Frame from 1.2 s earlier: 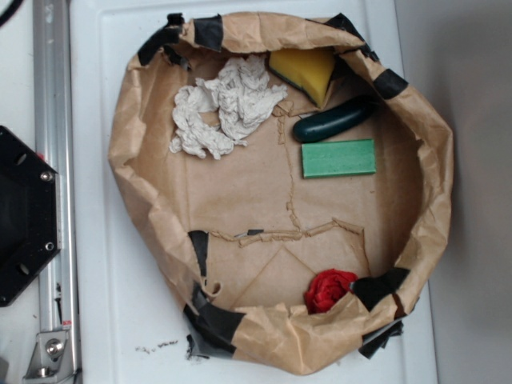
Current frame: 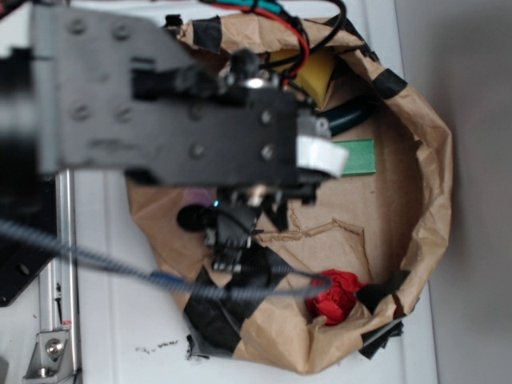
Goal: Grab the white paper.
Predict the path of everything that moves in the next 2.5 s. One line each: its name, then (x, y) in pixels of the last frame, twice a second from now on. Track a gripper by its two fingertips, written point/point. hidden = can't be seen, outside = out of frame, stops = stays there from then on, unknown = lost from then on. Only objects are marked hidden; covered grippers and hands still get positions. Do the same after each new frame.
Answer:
robot's right gripper: (230, 105)/(233, 191) (231, 86)/(234, 169) (238, 74)/(241, 146) (214, 67)/(217, 136) (209, 71)/(213, 114) (209, 79)/(212, 108)

